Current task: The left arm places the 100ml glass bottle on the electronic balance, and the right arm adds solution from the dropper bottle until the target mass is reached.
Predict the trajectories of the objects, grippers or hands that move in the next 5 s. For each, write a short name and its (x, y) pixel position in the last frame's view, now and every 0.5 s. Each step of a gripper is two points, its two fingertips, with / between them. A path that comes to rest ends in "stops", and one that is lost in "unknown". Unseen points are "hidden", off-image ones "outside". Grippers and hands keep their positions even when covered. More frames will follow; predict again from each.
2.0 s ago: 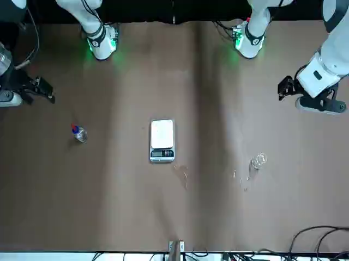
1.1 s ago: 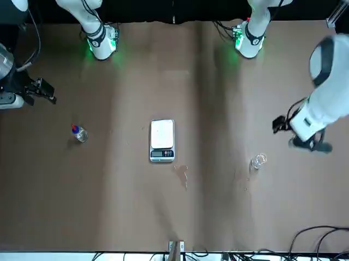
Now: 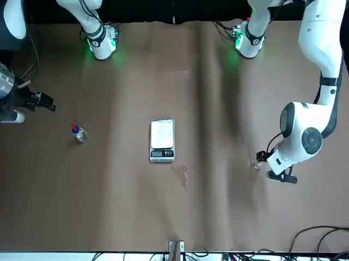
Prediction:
clear glass bottle: (258, 162) (258, 162) (258, 162) (258, 162) (258, 162) (258, 162) (258, 163) (230, 147) (196, 134) (176, 132) (168, 132)
left gripper: (54, 111)/(56, 107) (57, 124)/(59, 119) (68, 129)/(70, 125) (71, 129)/(73, 125) stops
right gripper: (259, 164)/(257, 156) (257, 162)/(255, 155) (257, 163)/(254, 156) (258, 163)/(254, 156) (259, 163)/(255, 158) (259, 163)/(255, 158) (258, 164)/(255, 159) (230, 147)/(225, 143) (198, 131)/(192, 131) (179, 129)/(173, 129) (171, 129)/(164, 129)

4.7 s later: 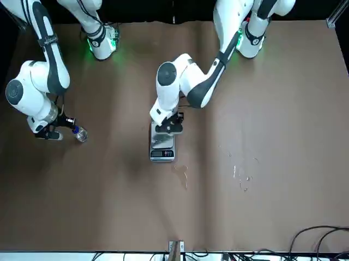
clear glass bottle: (168, 132) (167, 132) (166, 132) (164, 132) (163, 133) stops
dropper with red bulb: (77, 130) (77, 130) (77, 130) (77, 130) (77, 130) (77, 130) (76, 130) (75, 130) (74, 129) (71, 127) (69, 126)
left gripper: (74, 129)/(75, 126) (74, 129)/(75, 126) (74, 129)/(75, 126) (74, 129)/(75, 126) (74, 129)/(75, 126) (73, 129)/(75, 126) (72, 129)/(73, 126) (71, 128)/(72, 126) (70, 128)/(71, 125) (66, 126)/(67, 123) (64, 125)/(65, 122)
right gripper: (172, 129)/(165, 129) (170, 129)/(164, 129) (169, 129)/(162, 129) (167, 129)/(161, 129) (166, 130)/(159, 130) (173, 130)/(165, 130) (207, 127)/(202, 123) (242, 123)/(239, 117) (278, 118)/(278, 110) (290, 115)/(290, 108) (289, 119)/(289, 112)

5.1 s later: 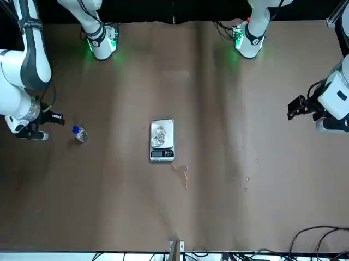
dropper with red bulb: (69, 126) (67, 124) (65, 123) (76, 124) (89, 124) (101, 124) (113, 124) (128, 124) (142, 124) (153, 125) (155, 126)
left gripper: (63, 125)/(65, 122) (62, 123)/(63, 120) (60, 121)/(62, 119) (70, 121)/(71, 119) (83, 121)/(85, 118) (95, 121)/(97, 118) (108, 120)/(110, 117) (123, 120)/(124, 118) (137, 121)/(139, 118) (149, 121)/(151, 119) (150, 122)/(152, 120)
right gripper: (289, 120)/(288, 114) (285, 116)/(284, 110) (285, 111)/(284, 105) (284, 111)/(282, 104) (284, 111)/(283, 104) (284, 111)/(283, 104) (285, 111)/(284, 104) (286, 111)/(285, 105) (287, 111)/(286, 105) stops

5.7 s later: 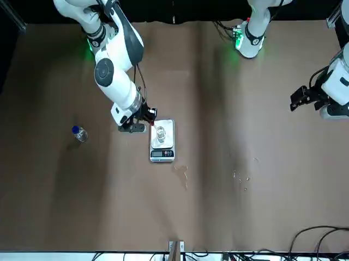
dropper with red bulb: (156, 128) (156, 127) (156, 127) (155, 126) (153, 126) (146, 125) (118, 125) (76, 129) (55, 127) (61, 125) (65, 124)
left gripper: (152, 124)/(154, 122) (152, 123)/(154, 121) (152, 123)/(154, 121) (150, 123)/(152, 120) (148, 122)/(150, 120) (140, 121)/(143, 119) (112, 122)/(114, 120) (68, 128)/(70, 125) (47, 125)/(49, 122) (54, 122)/(56, 119) (59, 121)/(60, 118)

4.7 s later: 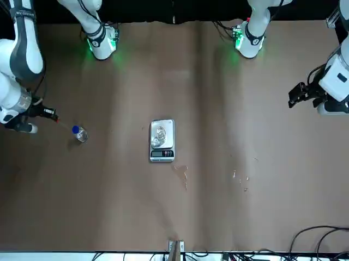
dropper with red bulb: (63, 125) (66, 124) (68, 124) (68, 124) (69, 124) (69, 124) (70, 125) (70, 126) (71, 127) stops
left gripper: (57, 121)/(58, 118) (60, 120)/(61, 118) (62, 120)/(64, 118) (63, 121)/(65, 118) (63, 120)/(65, 118) (64, 121)/(66, 118) (65, 122)/(67, 119) (65, 123)/(67, 120) (66, 123)/(68, 121) (67, 125)/(68, 122) (68, 126)/(69, 123)
right gripper: (290, 108)/(289, 102) (287, 109)/(286, 102) (285, 110)/(284, 103) (285, 111)/(284, 105) (285, 112)/(284, 105) (285, 112)/(284, 105) (284, 113)/(283, 107) stops

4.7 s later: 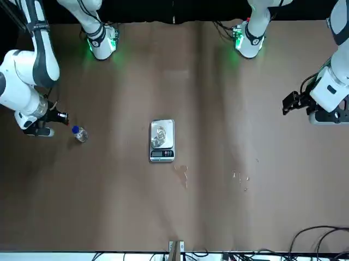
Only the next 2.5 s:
left gripper: (67, 125)/(69, 122) (68, 126)/(70, 124) (69, 127)/(71, 124) (71, 127)/(73, 124) (70, 125)/(71, 120) (62, 122)/(63, 117)

